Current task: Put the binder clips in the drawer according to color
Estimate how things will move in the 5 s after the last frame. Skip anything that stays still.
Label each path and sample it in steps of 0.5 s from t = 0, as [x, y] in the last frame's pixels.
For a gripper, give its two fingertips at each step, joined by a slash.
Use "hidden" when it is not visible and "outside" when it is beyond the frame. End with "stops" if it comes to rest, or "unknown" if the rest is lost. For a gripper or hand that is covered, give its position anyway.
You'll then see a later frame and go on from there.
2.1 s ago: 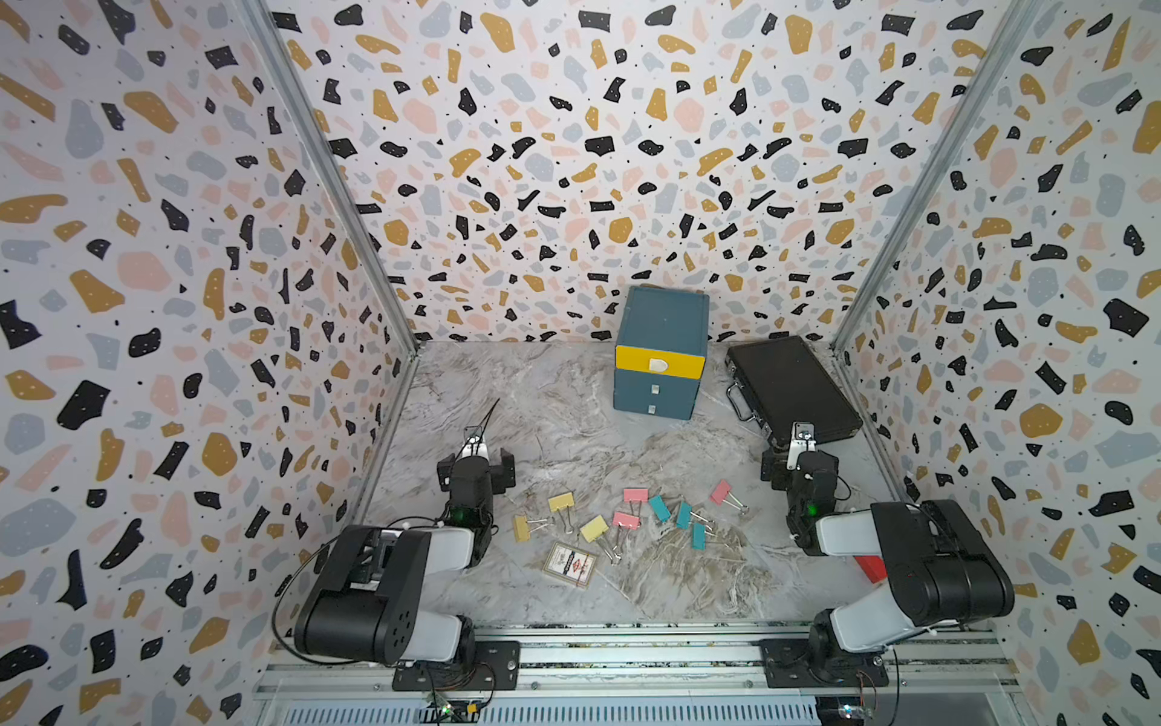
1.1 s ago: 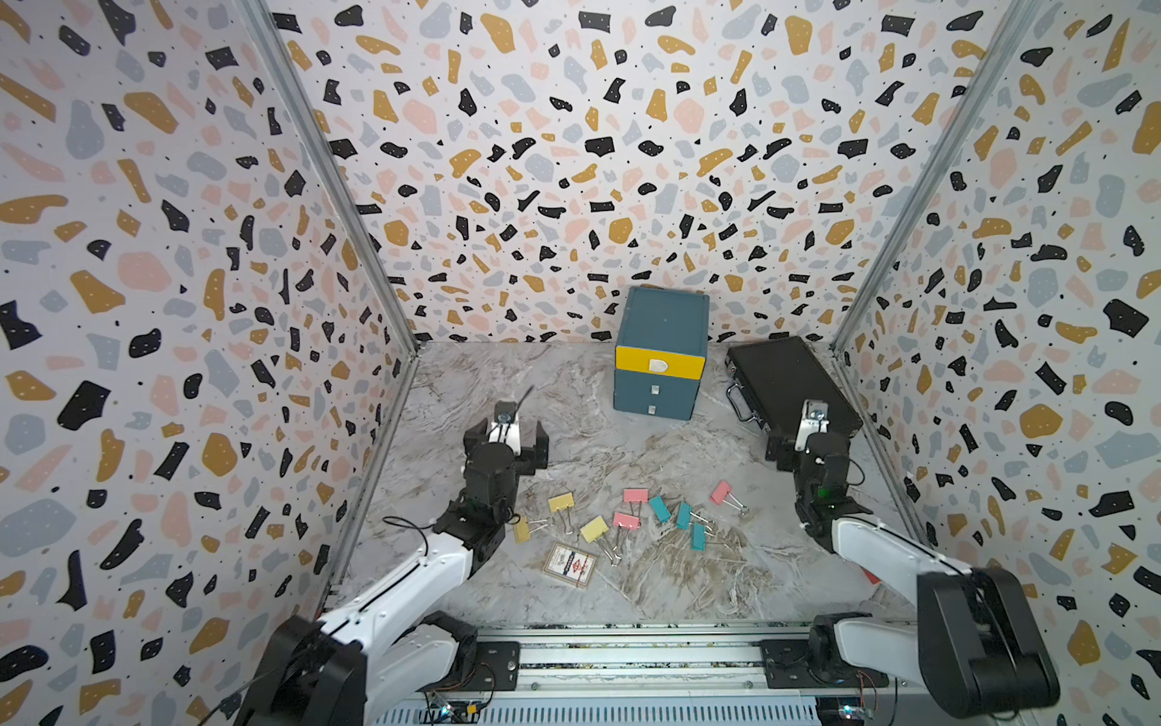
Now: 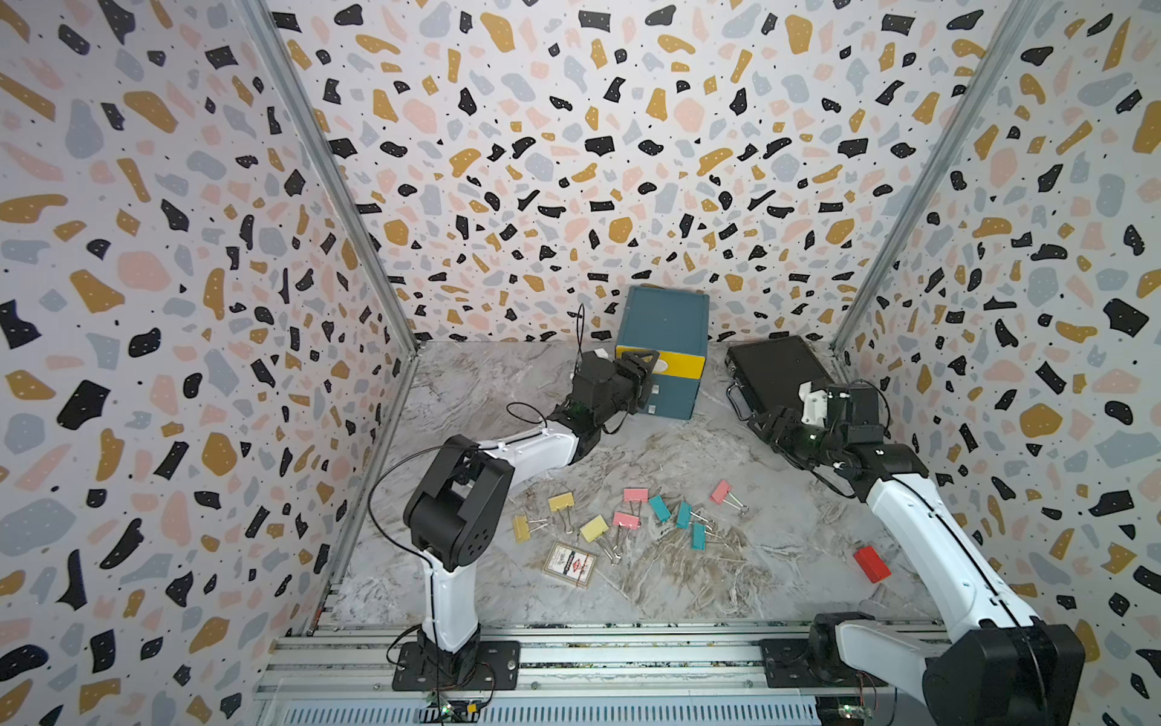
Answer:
yellow drawer: [660, 345] [660, 345] [660, 345] [660, 344] [660, 341] [660, 339] [659, 344] [657, 353] [653, 373] stops
robot's left gripper: [655, 377]/[660, 354] [656, 380]/[661, 358] [655, 373]/[659, 355] [654, 372]/[658, 355] [651, 368]/[655, 351] [652, 365]/[656, 350] [652, 364]/[654, 353] [650, 379]/[653, 369] [645, 400]/[648, 389] [643, 405]/[646, 395] [638, 417]/[644, 395]
robot's right gripper: [749, 421]/[767, 437] [747, 423]/[765, 439] [747, 423]/[765, 439] [747, 423]/[765, 439] [746, 424]/[764, 439] [746, 424]/[764, 439] [747, 425]/[765, 440] [749, 433]/[766, 447] [748, 447]/[765, 460] [743, 460]/[763, 472] [734, 479]/[755, 491]

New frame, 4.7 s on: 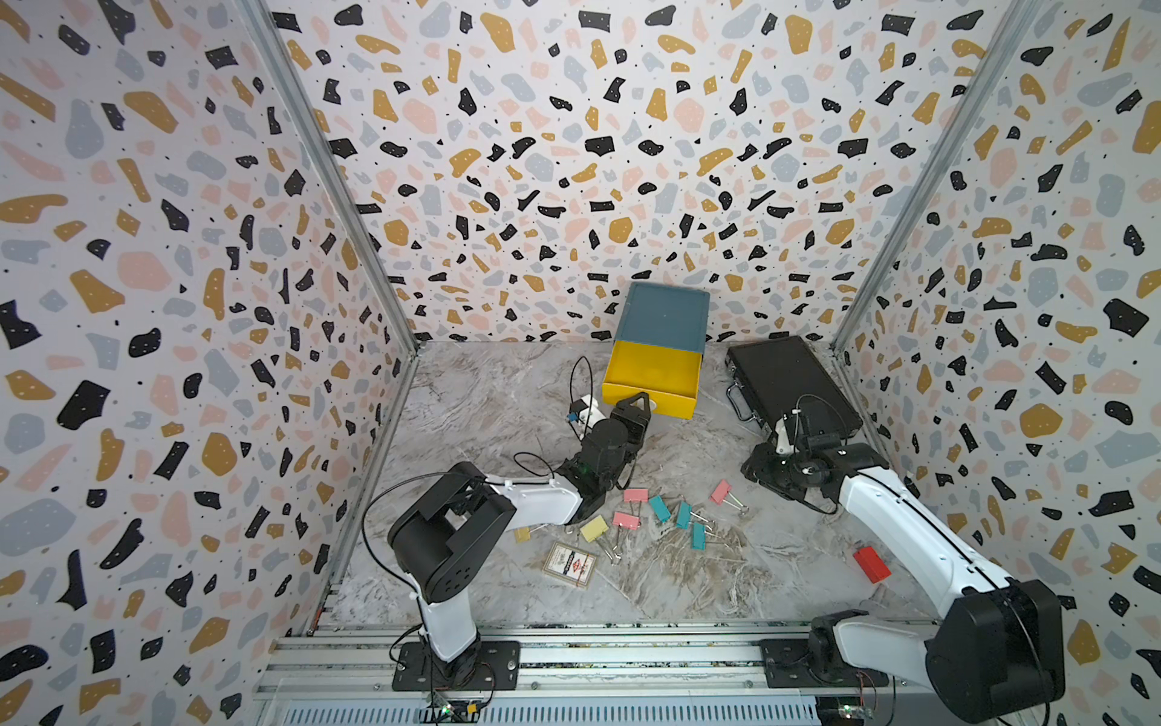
pink binder clip: [724, 494] [724, 494] hidden hidden hidden hidden hidden [659, 383] stops
robot's left gripper: [642, 411]/[646, 394] [623, 437]/[633, 410] [548, 482]/[577, 463] [527, 496]/[560, 482] [520, 502]/[551, 489] [523, 513]/[556, 506] [521, 511]/[554, 505] [521, 506]/[554, 500] [509, 513]/[544, 507] [495, 524]/[531, 517] [489, 530]/[525, 522]
robot's right gripper: [740, 467]/[760, 478] [723, 492]/[745, 505] [709, 494]/[731, 509] [707, 492]/[726, 507] [711, 497]/[720, 504] [717, 433]/[729, 438] [661, 354]/[672, 357] [646, 368]/[670, 374] [651, 448]/[678, 442] [622, 519]/[661, 520] [601, 513]/[639, 521]

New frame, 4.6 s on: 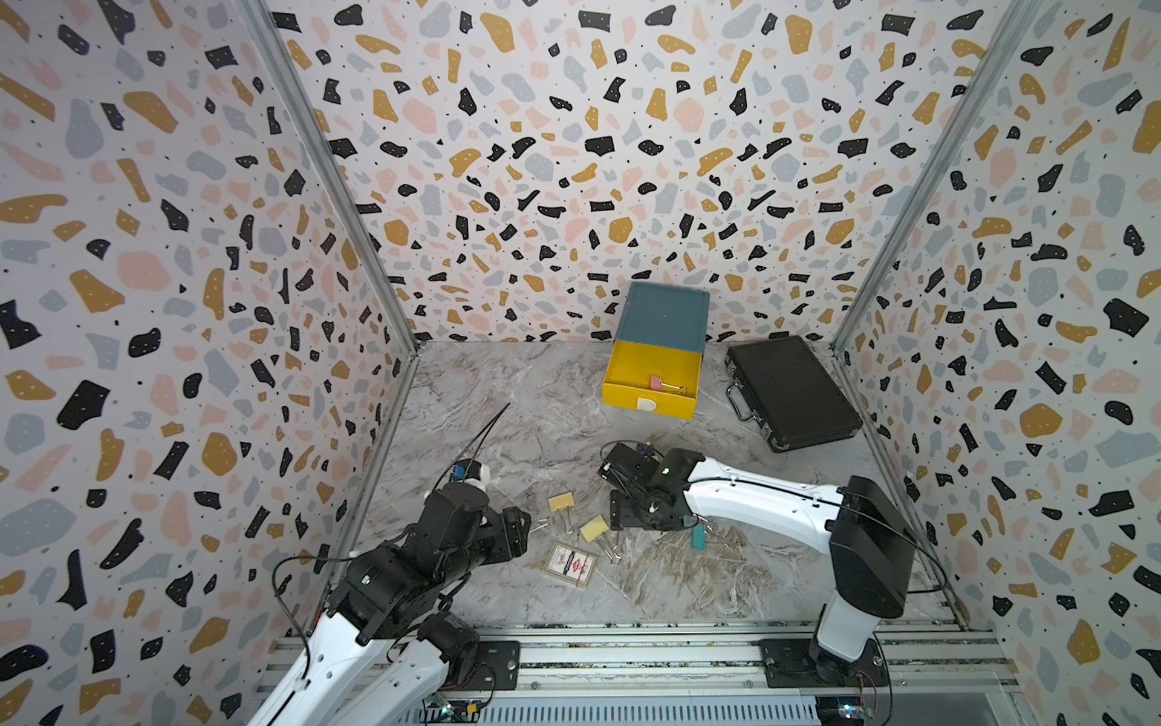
pink binder clip: [624, 525] [624, 525] [624, 525] [630, 508] [652, 420] [669, 376] hidden [675, 383] stops
robot's left gripper: [493, 525]/[529, 518] [489, 530]/[525, 523] [486, 529]/[522, 522] [496, 534]/[530, 526] [520, 533]/[551, 523] [524, 533]/[554, 523] [518, 534]/[549, 524] [506, 542]/[537, 532] stops
robot's right gripper: [616, 516]/[656, 519] [601, 513]/[637, 521] [611, 519]/[635, 524] [623, 484]/[647, 489] [651, 343]/[677, 346] [644, 360]/[668, 361] [663, 362]/[698, 365] [626, 485]/[660, 480] [613, 492]/[650, 487] [620, 489]/[648, 488] [621, 486]/[641, 485]

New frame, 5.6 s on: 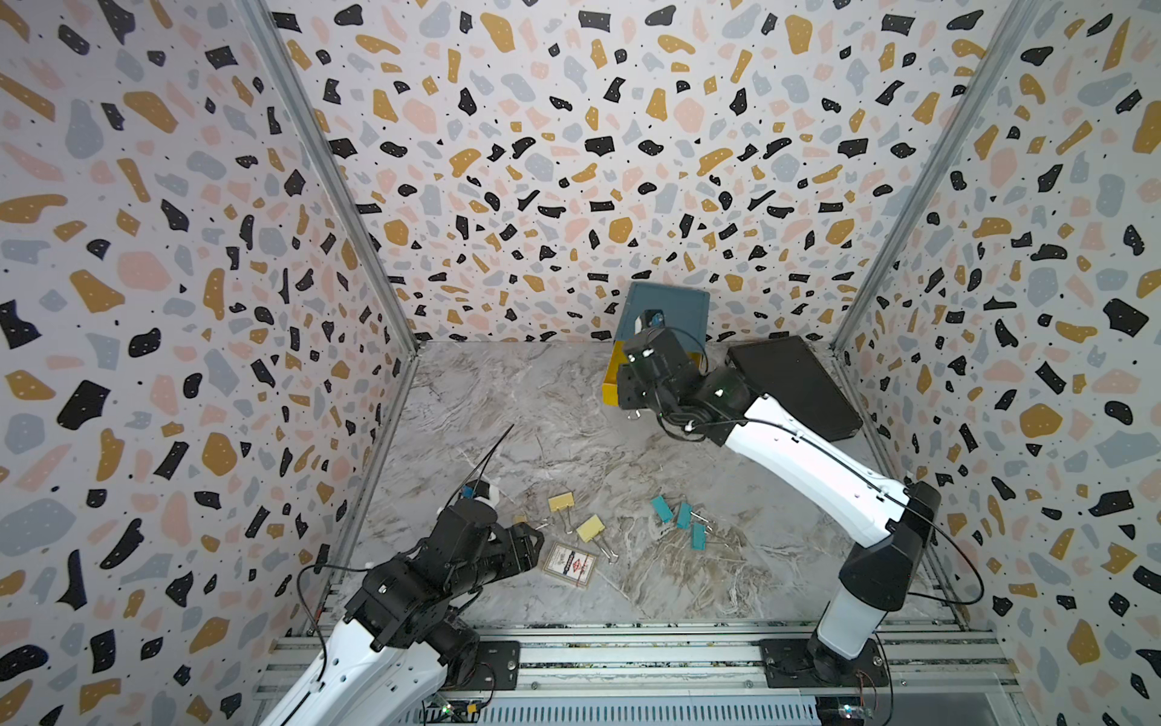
yellow drawer: [651, 379] [651, 379] [651, 379] [651, 379] [652, 378] [655, 366] [659, 348] stops
pink binder clip: hidden [659, 383] [659, 383] [659, 383] [659, 382] [659, 371] [662, 354] hidden hidden hidden hidden
pink binder clip: hidden [675, 383] [675, 383] [675, 383] [675, 382] [676, 371] [680, 354] hidden hidden hidden hidden
pink binder clip: [639, 405] [662, 367] [659, 376] [659, 376] [659, 375] [659, 365] [662, 350] hidden hidden hidden hidden
robot's right gripper: [621, 370]/[646, 371] [648, 336]/[671, 339] [640, 345]/[675, 352] [673, 395]/[683, 401] [645, 411]/[652, 416] [650, 390]/[657, 398] [656, 370]/[662, 379] [658, 358]/[663, 368] [654, 380]/[658, 396] [655, 373]/[657, 386] [656, 375]/[657, 377]

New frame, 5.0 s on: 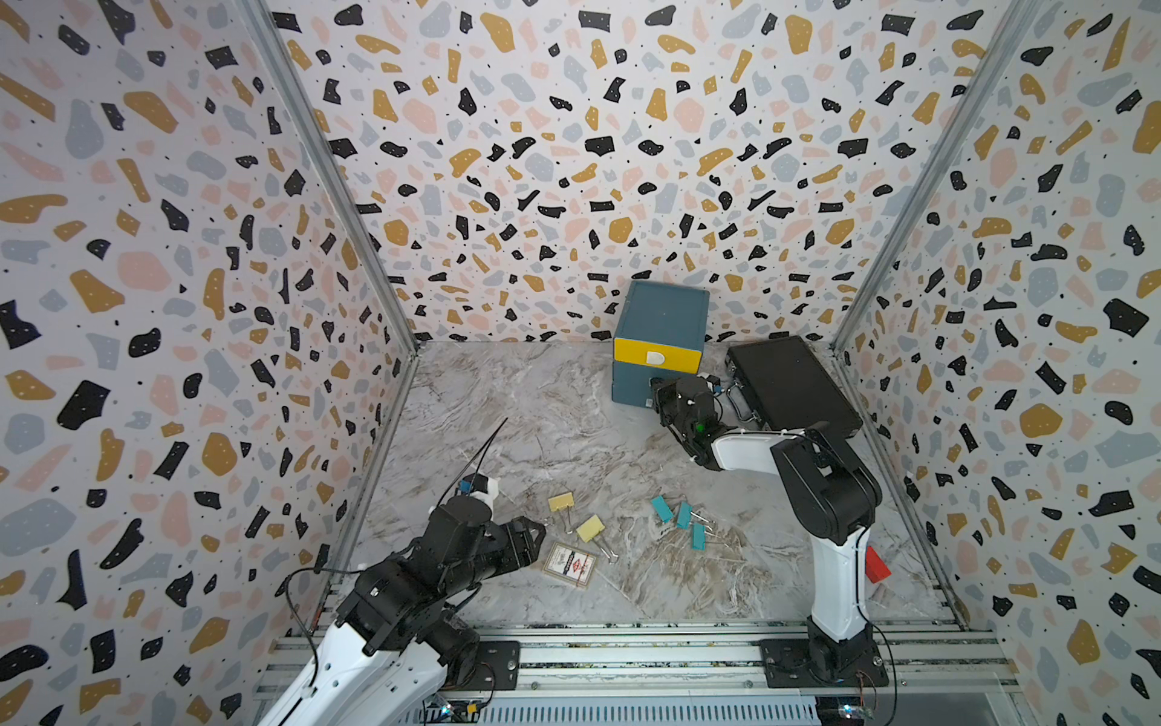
teal drawer: [659, 368] [659, 374] [655, 392] [653, 401] stops
yellow binder clip: [591, 532] [591, 532] [591, 532] [591, 532] [591, 532] [591, 532] [591, 532] [591, 532] [591, 532] [599, 521] [615, 493]
robot's left gripper: [514, 540]/[545, 529] [515, 540]/[546, 529] [518, 537]/[549, 526] [518, 537]/[549, 526] [521, 540]/[553, 528] [534, 550]/[568, 537] [561, 538]/[599, 519] [570, 541]/[607, 518] [577, 535]/[610, 515] [580, 533]/[602, 519] [611, 464]/[632, 451]
robot's right gripper: [656, 375]/[657, 377] [656, 384]/[656, 385] [657, 411]/[657, 412] [652, 422]/[652, 422] [653, 421]/[656, 435] [654, 412]/[672, 436] [680, 476]/[710, 475] [688, 498]/[712, 489] [690, 508]/[713, 499] stops

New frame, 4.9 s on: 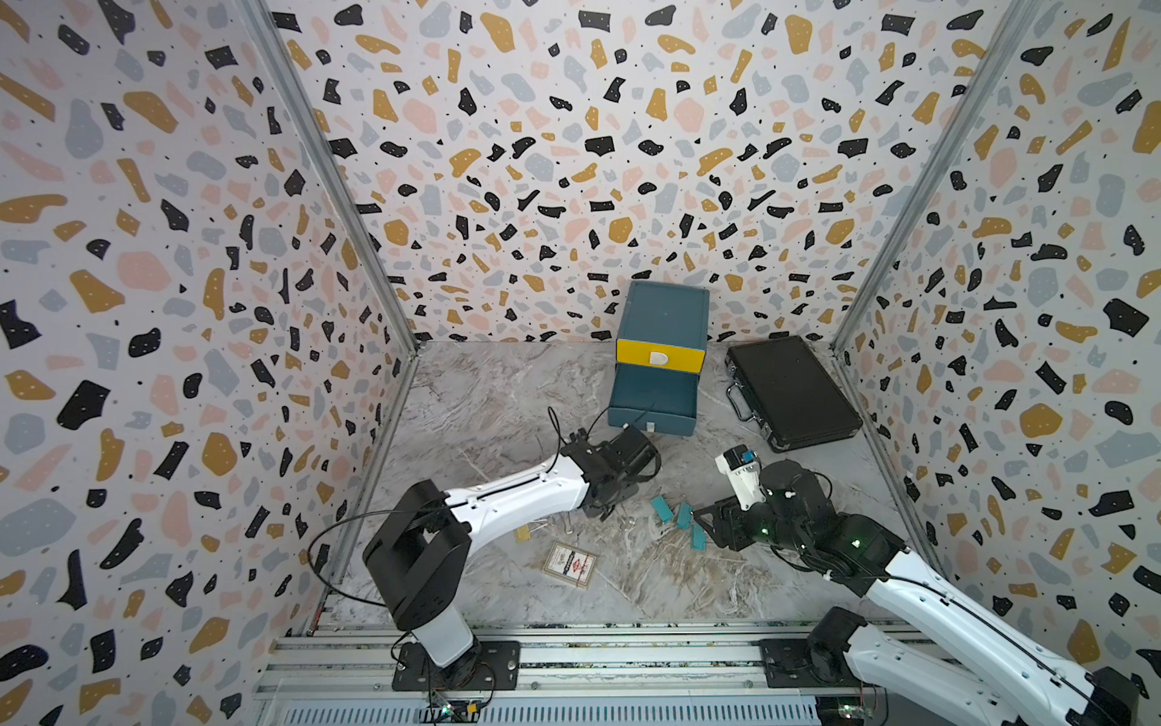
yellow binder clip: [610, 506] [638, 440] [648, 406] stops
yellow binder clip: hidden [562, 505] [562, 505] [562, 505] [562, 505] [562, 505] [565, 506] [598, 453] [640, 407] [655, 396] [657, 396]
robot's left gripper: [598, 496]/[619, 484] [637, 391]/[655, 376] [642, 392]/[664, 374] [605, 399]/[633, 376] [541, 497]/[585, 488] [547, 508]/[585, 498] [553, 500]/[575, 494] [579, 458]/[600, 449] [633, 386]/[650, 372] [631, 384]/[656, 363] [533, 461]/[560, 440]

